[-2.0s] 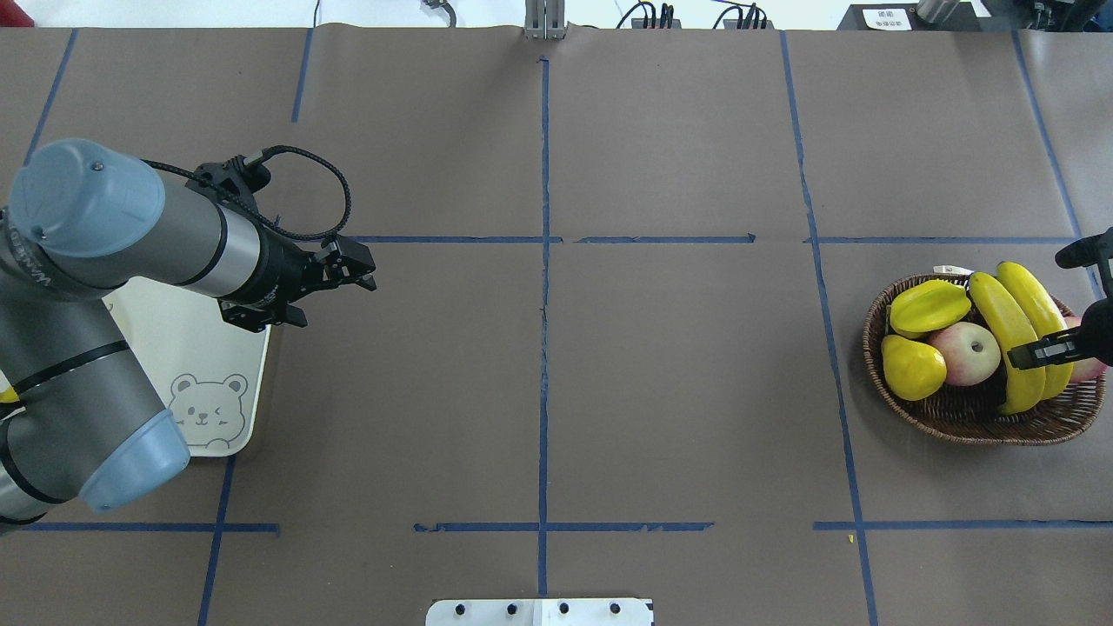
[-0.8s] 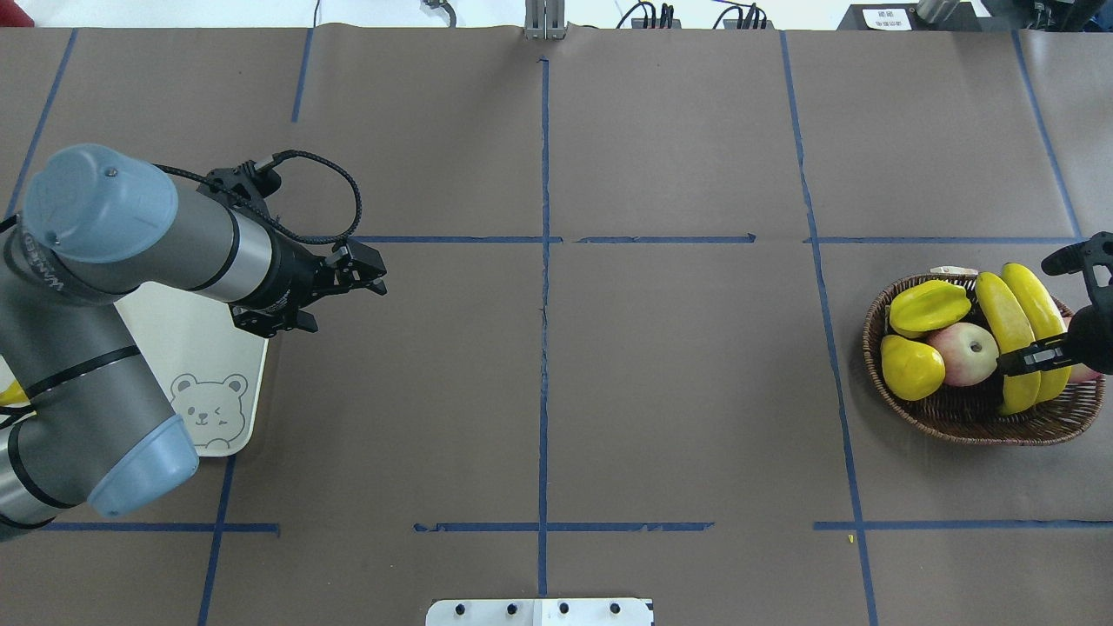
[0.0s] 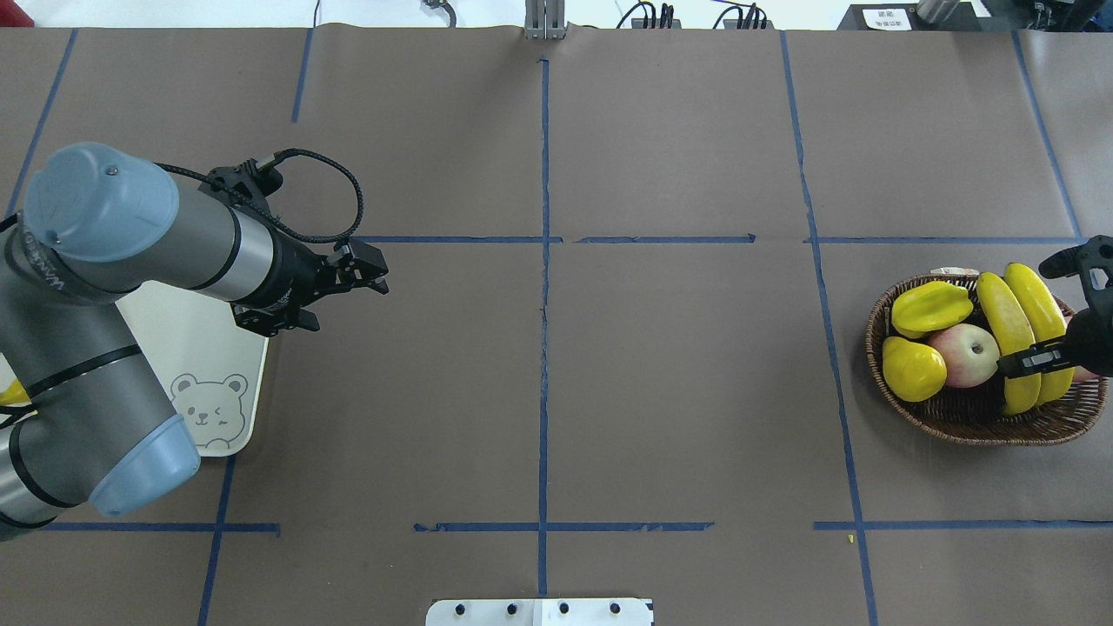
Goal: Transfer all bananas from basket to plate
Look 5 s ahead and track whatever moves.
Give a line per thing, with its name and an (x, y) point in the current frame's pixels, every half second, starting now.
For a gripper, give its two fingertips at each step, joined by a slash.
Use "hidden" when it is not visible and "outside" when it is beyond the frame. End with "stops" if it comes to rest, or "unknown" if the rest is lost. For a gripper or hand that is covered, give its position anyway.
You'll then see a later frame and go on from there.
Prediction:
yellow banana: (1014, 339) (1008, 339) (1012, 326) (997, 290) (875, 259) (727, 285) (637, 323) (576, 360) (570, 362) (570, 365) (565, 369)
robot's left gripper: (318, 321)/(381, 287) (318, 322)/(381, 288) (318, 322)/(381, 288) (325, 325)/(388, 292) (375, 307)/(437, 267) (427, 295)/(482, 246) (461, 291)/(515, 239) (513, 308)/(569, 257) (535, 339)/(590, 293) (542, 341)/(593, 298) (561, 331)/(581, 314)
robot's right gripper: (1001, 368)/(1037, 358) (1003, 367)/(1029, 360) (1001, 358)/(1027, 351) (1007, 315)/(1031, 309) (872, 272)/(894, 271) (707, 300)/(730, 301) (620, 363)/(643, 361) (568, 389)/(592, 386) stops

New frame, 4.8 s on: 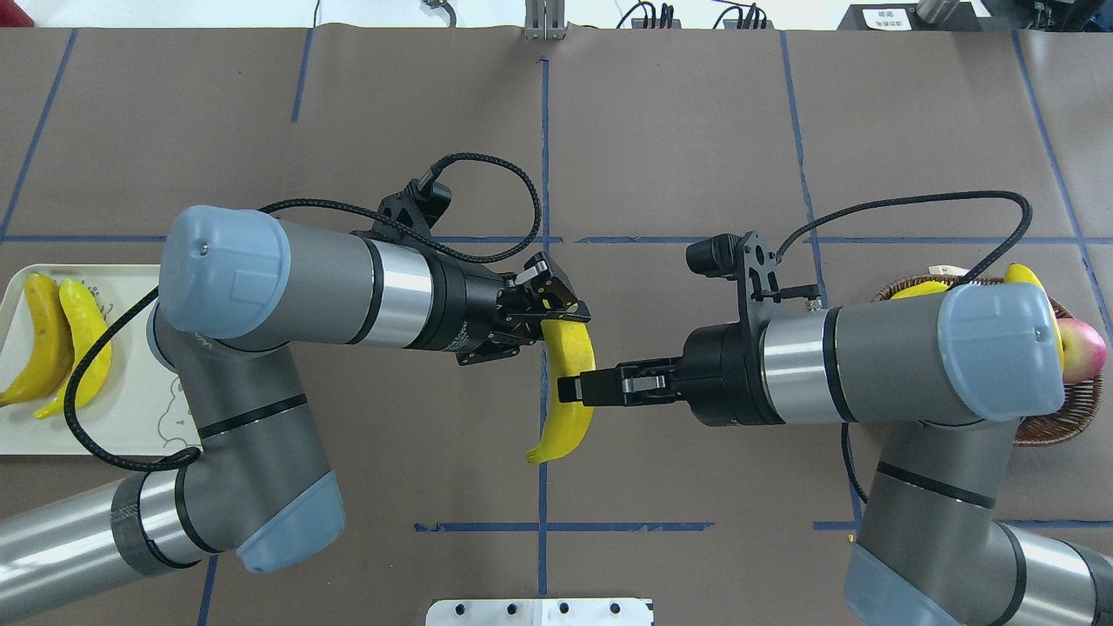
yellow banana: (569, 369) (560, 370) (505, 353) (400, 339) (275, 341) (151, 344) (133, 348) stops
robot's left gripper: (557, 334)/(586, 309) (559, 332)/(579, 315) (521, 322)/(540, 307) (396, 296)/(418, 287) (238, 300)/(262, 292) (141, 311)/(166, 304) (125, 317)/(152, 310) (118, 312)/(183, 294) (174, 301)/(244, 280) (214, 304)/(283, 278) (220, 304)/(289, 276)
robot's right gripper: (561, 389)/(585, 386) (552, 388)/(605, 385) (556, 378)/(615, 378) (575, 364)/(633, 366) (599, 353)/(656, 357) (609, 354)/(665, 358) (620, 355)/(676, 359) (680, 340)/(735, 347) (837, 327)/(892, 332) (968, 323)/(1035, 319) (1047, 328)/outside

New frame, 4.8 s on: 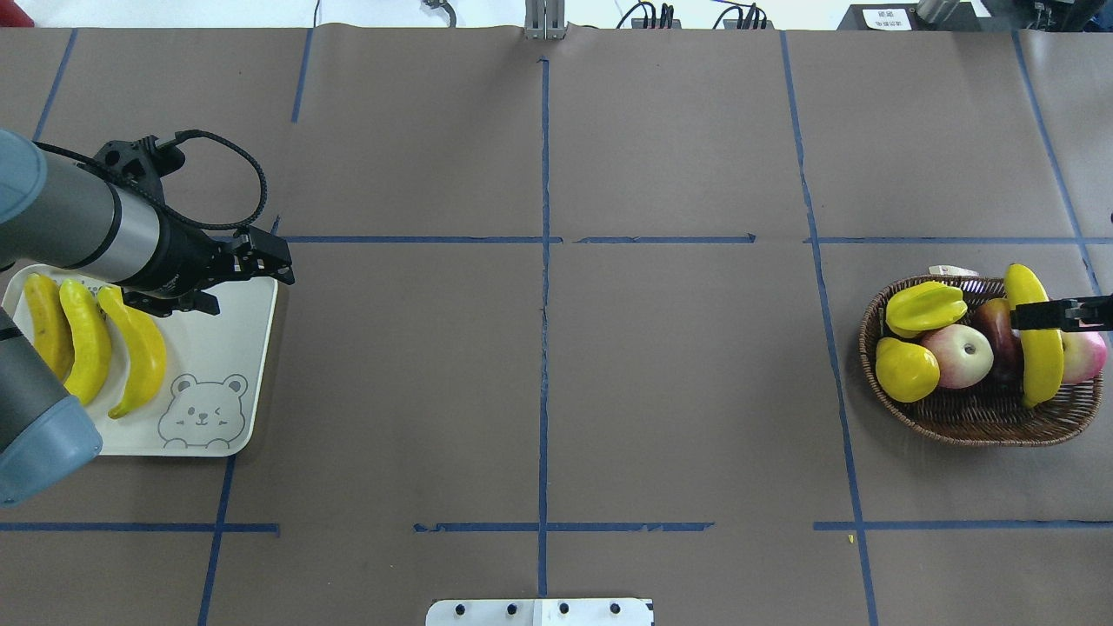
yellow banana: (1037, 332) (1037, 332) (1037, 332) (1037, 332) (1037, 332) (1037, 332) (1037, 332) (1037, 332) (1033, 334) (1024, 295) (988, 249)
robot's left gripper: (219, 304)/(288, 277) (221, 304)/(290, 277) (225, 307)/(294, 280) (235, 315)/(303, 288) (239, 317)/(307, 290) stops
robot's right gripper: (1018, 320)/(1094, 319) (1050, 345)/outside (1026, 358)/(1106, 354) (1019, 358)/(1090, 354) (1022, 358)/(1082, 355) (1017, 357)/(1077, 354) (1015, 356)/(1075, 353) (1017, 359)/(1076, 356) (1021, 360)/(1058, 358) (1047, 333)/(1079, 335) (984, 267)/(1012, 269)

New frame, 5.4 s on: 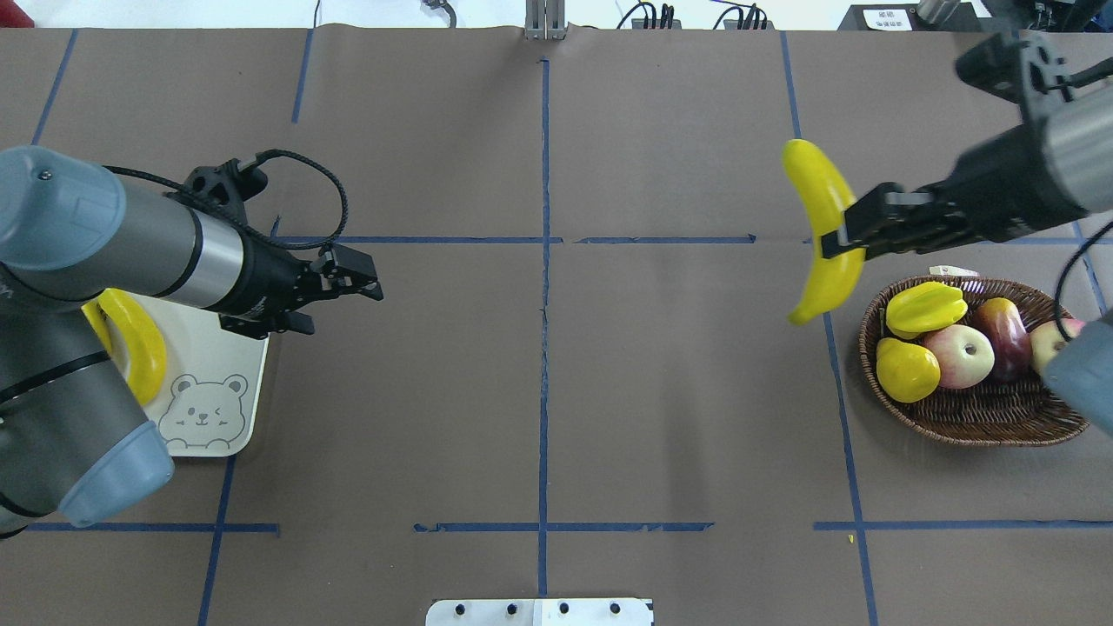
yellow banana: (830, 231) (623, 302) (570, 337) (539, 366) (519, 386) (519, 384) (491, 369) (413, 341) (320, 355) (226, 369) (195, 372)
robot's left gripper: (307, 322)/(370, 292) (395, 308)/(450, 265) (444, 309)/(494, 261) (484, 339)/(536, 291) (498, 358)/(551, 312) (521, 351)/(543, 333) (515, 348)/(536, 330) (394, 306)/(417, 293) (252, 323)/(278, 313) (198, 349)/(224, 340) (192, 352)/(218, 342)
robot's right gripper: (825, 250)/(852, 254) (610, 322)/(635, 327) (517, 404)/(545, 407) (506, 416)/(534, 417) (506, 414)/(534, 416) (505, 411)/(539, 413) (495, 403)/(565, 409) (550, 347)/(615, 361) (726, 253)/(791, 267) (904, 221)/(974, 214) (1051, 197)/outside

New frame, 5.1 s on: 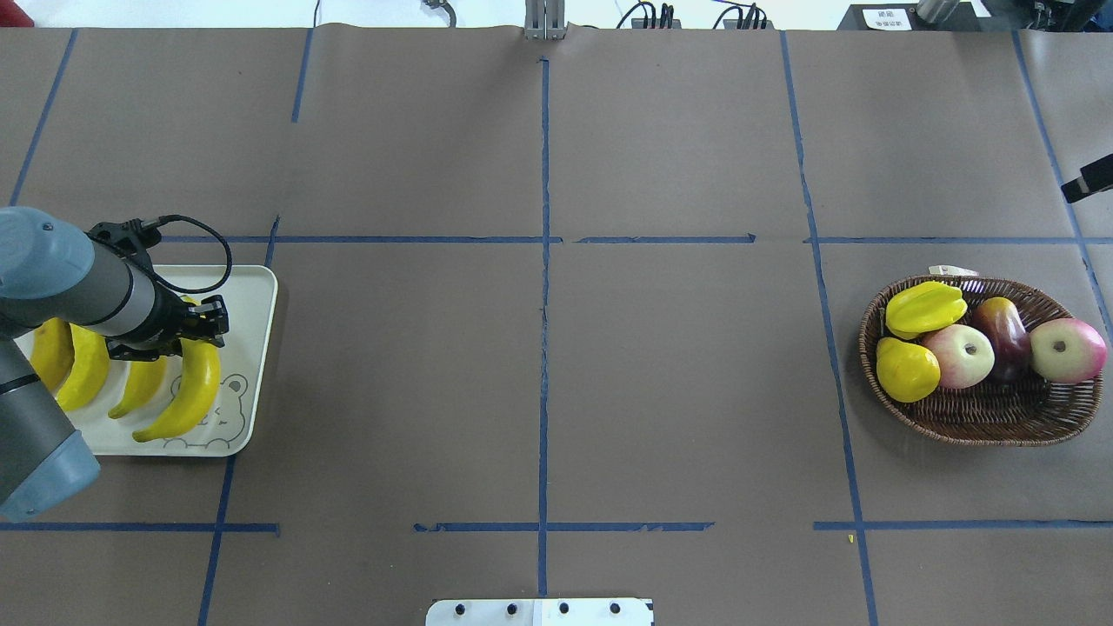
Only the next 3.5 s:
robot's left gripper: (191, 350)/(217, 340) (138, 319)/(203, 293) outside/(64, 229) outside outside outside stops
robot's right gripper: (1071, 195)/outside outside outside outside outside outside outside outside

